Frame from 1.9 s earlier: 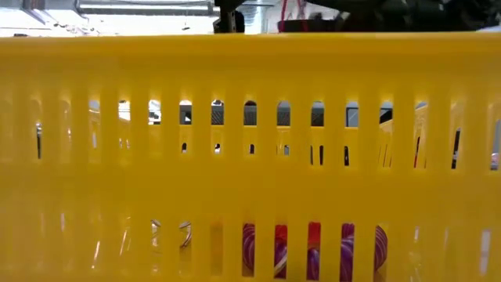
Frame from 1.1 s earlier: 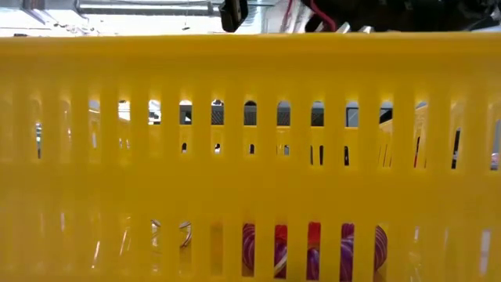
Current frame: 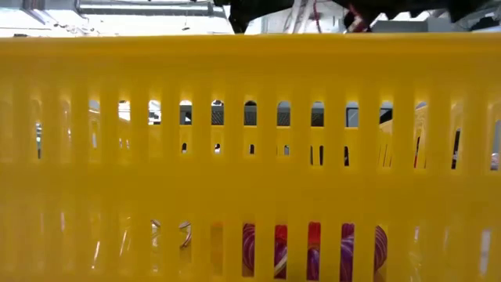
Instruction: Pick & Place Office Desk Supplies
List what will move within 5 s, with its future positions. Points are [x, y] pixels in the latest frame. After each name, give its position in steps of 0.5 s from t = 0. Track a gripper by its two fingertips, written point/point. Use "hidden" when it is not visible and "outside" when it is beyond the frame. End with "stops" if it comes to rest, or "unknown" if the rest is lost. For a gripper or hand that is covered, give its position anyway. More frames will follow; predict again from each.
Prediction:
red cord: [343, 23] [395, 31] hidden hidden hidden hidden hidden hidden hidden hidden hidden
left gripper: [236, 33]/[243, 33] [191, 19]/[197, 20] [76, 26]/[165, 34] [56, 25]/[157, 32] [55, 24]/[157, 32] [55, 24]/[157, 32] [55, 24]/[157, 32] [54, 25]/[157, 34] [45, 22]/[147, 36] [33, 18]/[132, 36] [29, 30]/[117, 47]
right gripper: [348, 28]/[362, 19] [391, 30]/[407, 33] [405, 45]/[428, 45] [391, 95]/[424, 82] [387, 113]/[422, 100] [386, 122]/[421, 113] [385, 118]/[421, 112] [380, 76]/[417, 74] [338, 41]/[382, 46] [274, 25]/[327, 38] [246, 16]/[304, 34]

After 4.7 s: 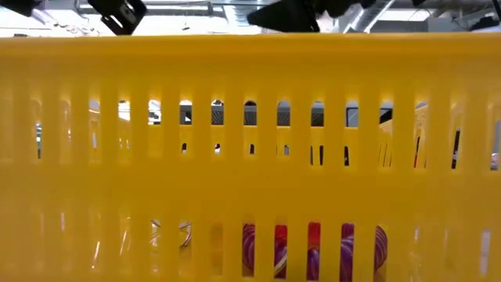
left gripper: [27, 16]/[125, 36] [31, 39]/[112, 54] [34, 61]/[99, 71] [33, 66]/[90, 70] [28, 58]/[84, 57] [23, 51]/[78, 43] [32, 91]/[85, 79] [38, 133]/[78, 122] [38, 137]/[78, 125] [38, 130]/[78, 118] [43, 83]/[97, 74]
right gripper: [249, 19]/[305, 34] [244, 15]/[303, 34] [239, 11]/[300, 34] [239, 9]/[302, 34] [242, 7]/[306, 34] [246, 6]/[310, 34] [259, 1]/[313, 33] [273, 0]/[315, 32] [277, 0]/[315, 31] [289, 0]/[316, 30] [296, 0]/[318, 29]

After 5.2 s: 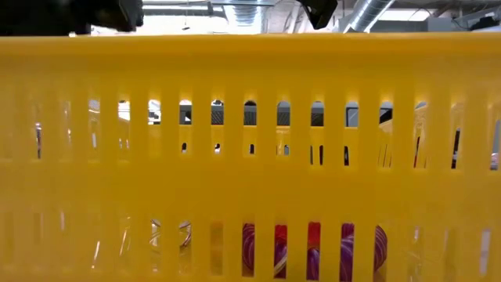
red cord: hidden [49, 28] [67, 28] [85, 28] [103, 27] [117, 30] [131, 33] [145, 35] hidden hidden hidden
left gripper: [47, 55]/[110, 47] [47, 8]/[82, 33] [73, 7]/[102, 26] [99, 7]/[121, 18] [125, 6]/[141, 11] outside outside outside outside [139, 8]/[147, 9] [135, 16]/[143, 16]
right gripper: [296, 0]/[318, 29] [271, 0]/[310, 34] [252, 14]/[284, 37] [234, 29]/[259, 40] [215, 43]/[233, 43] [216, 42]/[233, 42] [217, 40]/[232, 40] [218, 39]/[232, 39] [277, 41]/[292, 41] [336, 43]/[352, 43] [379, 56]/[401, 56]

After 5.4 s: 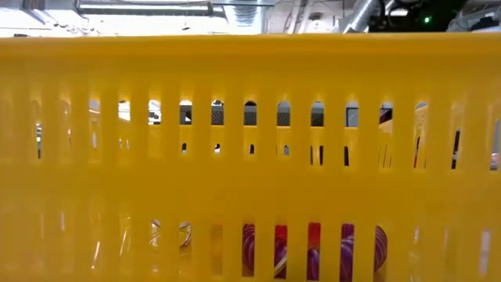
left gripper: outside outside outside outside [110, 4]/[118, 5] [110, 9]/[118, 10] [107, 12]/[116, 13] [104, 14]/[113, 16] [71, 22]/[83, 24] [27, 32]/[48, 32] [5, 31]/[23, 31]
right gripper: [376, 94]/[391, 94] [372, 125]/[387, 125] [365, 133]/[387, 133] [353, 133]/[385, 133] [364, 130]/[393, 130] [380, 117]/[416, 112] [354, 75]/[399, 77] [317, 27]/[370, 39] outside outside outside

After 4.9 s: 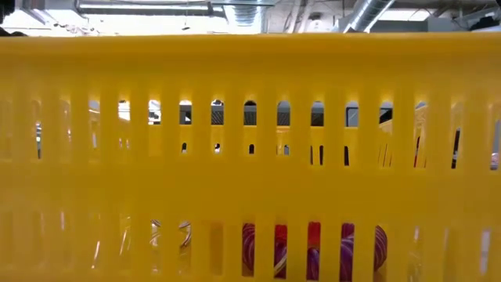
left gripper: [4, 33]/[22, 35] [12, 23]/[30, 12] [4, 28]/[17, 25] outside outside outside outside outside outside outside outside
right gripper: outside [241, 0]/[258, 20] [191, 8]/[267, 31] [172, 4]/[268, 35] [200, 0]/[267, 33] [228, 0]/[268, 31] [242, 0]/[268, 29] [252, 0]/[268, 27] [258, 0]/[272, 22] [261, 0]/[273, 17] [261, 0]/[273, 17]

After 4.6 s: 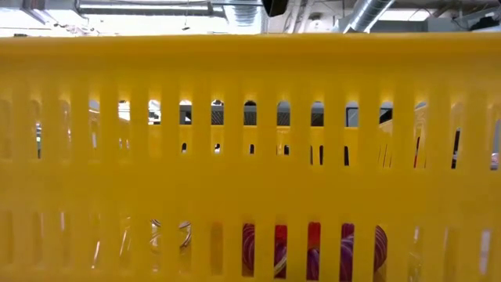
yellow and green crayon box: hidden hidden hidden hidden hidden hidden hidden hidden hidden [104, 14] [121, 9]
right gripper: [261, 0]/[273, 16] [261, 0]/[273, 17] [261, 0]/[273, 17] [261, 0]/[273, 17] [261, 0]/[273, 17] [261, 0]/[274, 18] [261, 0]/[274, 19] [245, 1]/[276, 21] [219, 4]/[278, 24] [192, 6]/[281, 28] outside

